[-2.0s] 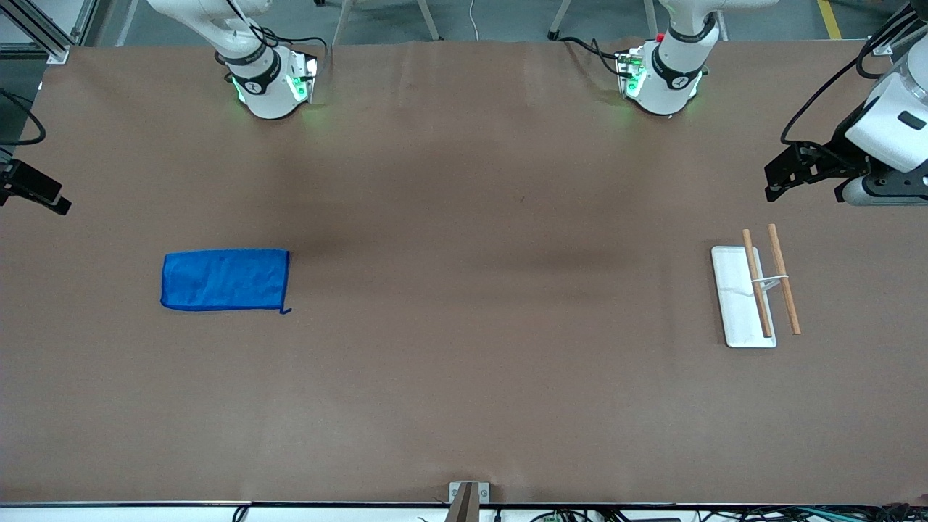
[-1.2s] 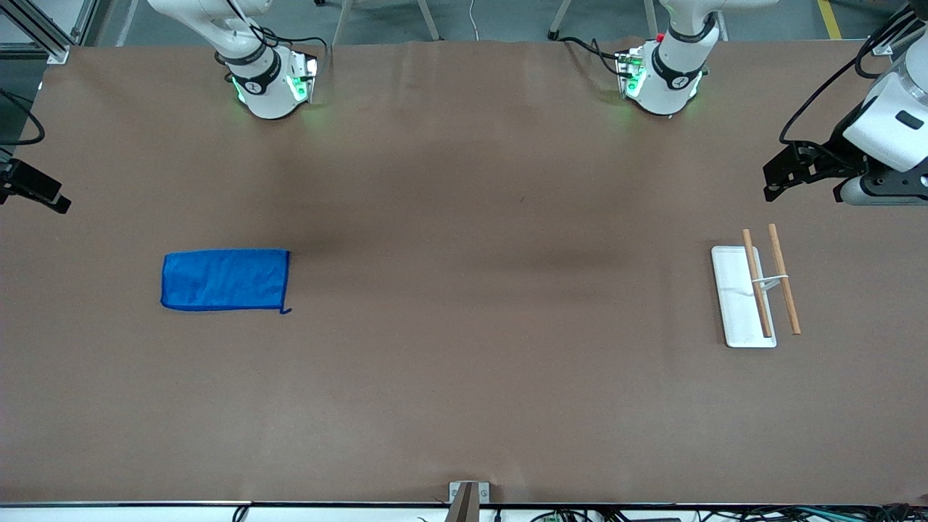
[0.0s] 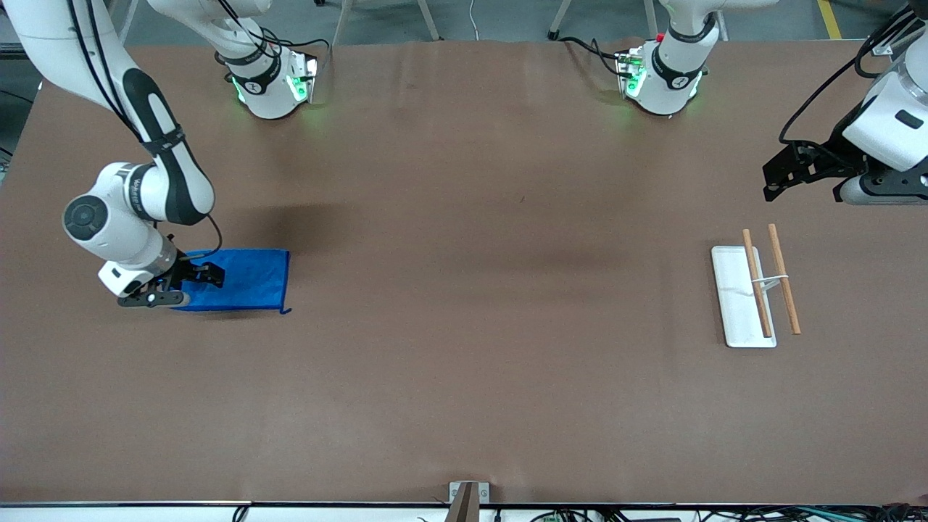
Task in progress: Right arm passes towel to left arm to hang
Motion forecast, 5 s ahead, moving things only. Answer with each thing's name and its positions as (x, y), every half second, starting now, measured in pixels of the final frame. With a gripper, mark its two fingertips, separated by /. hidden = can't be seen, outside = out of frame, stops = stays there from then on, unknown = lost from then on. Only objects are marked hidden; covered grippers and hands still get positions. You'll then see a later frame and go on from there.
blue towel: (225, 280) (225, 280) (225, 280) (221, 284) (216, 289) (315, 280) (402, 239) (489, 197) (553, 157) (569, 129) (574, 120)
robot's left gripper: (769, 196)/(832, 197) (768, 197)/(831, 198) (768, 198)/(831, 198) (766, 199)/(829, 200) (767, 200)/(828, 201) (761, 199)/(824, 200) (751, 203)/(813, 206) (697, 194)/(747, 204) (645, 188)/(677, 204) (620, 167)/(635, 190) (644, 153)/(635, 180)
robot's right gripper: (181, 285)/(219, 283) (191, 283)/(228, 281) (200, 283)/(226, 282) (211, 284)/(214, 284) (196, 288)/(198, 287) (300, 278)/(303, 278) (425, 238)/(427, 238) (523, 195)/(525, 194) (556, 160)/(557, 159) (575, 123)/(576, 122) (579, 116)/(579, 115)

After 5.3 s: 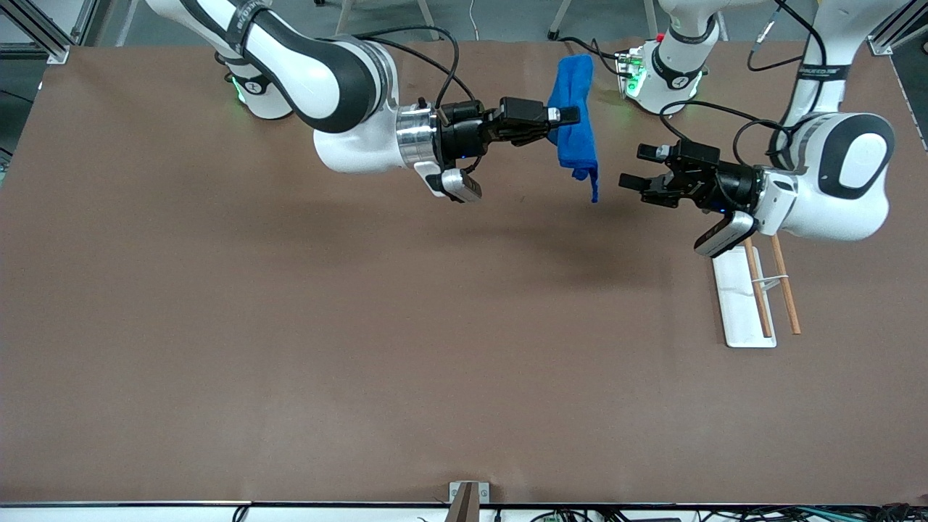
blue towel: (574, 119) (574, 120) (573, 121) (573, 125) (572, 131) (563, 151) (557, 200) (608, 207) (652, 238) (665, 272) (729, 285)
robot's left gripper: (638, 151)/(621, 178) (615, 147)/(592, 176) (592, 146)/(569, 174) (579, 156)/(572, 164) (577, 158)/(576, 159) (574, 156)/(573, 157) (588, 158)/(587, 159) (618, 179)/(618, 180) (676, 213)/(677, 213) (692, 243)/(694, 243) (748, 265)/(749, 265)
robot's right gripper: (580, 115)/(580, 114) (580, 118)/(580, 117) (580, 118)/(580, 117) (580, 118)/(580, 117) (579, 119)/(579, 117) (564, 156)/(566, 143) (515, 210)/(525, 192) (445, 269)/(464, 248) (330, 313)/(355, 293) (195, 311)/(235, 299) (107, 277)/(155, 278)

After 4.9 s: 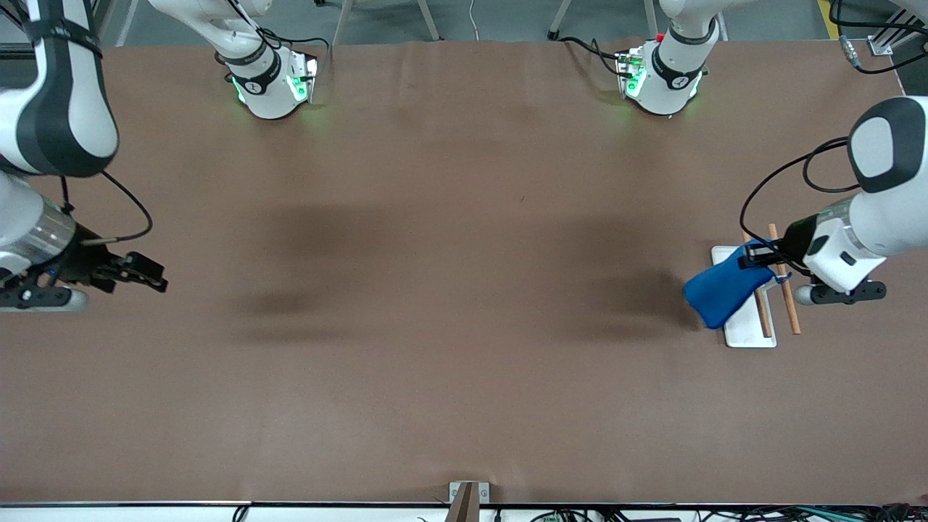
blue towel: (726, 286) (755, 283) (764, 281) (772, 279) (774, 275) (762, 277) (750, 277) stops
robot's left gripper: (742, 264)/(744, 264) (789, 267)/(790, 267) (822, 259)/(823, 259) (826, 265)/(828, 265) (833, 265)/(834, 265) (827, 269)/(845, 268) (841, 277)/(886, 275) (846, 286)/(901, 290) (813, 248)/(875, 251) (819, 199)/(888, 203) (820, 166)/(888, 169)
robot's right gripper: (114, 285)/(161, 285) (37, 199)/(91, 206) (10, 178)/(67, 185) (10, 182)/(67, 188) (4, 181)/(61, 188) (2, 180)/(59, 188) (1, 180)/(58, 188) stops

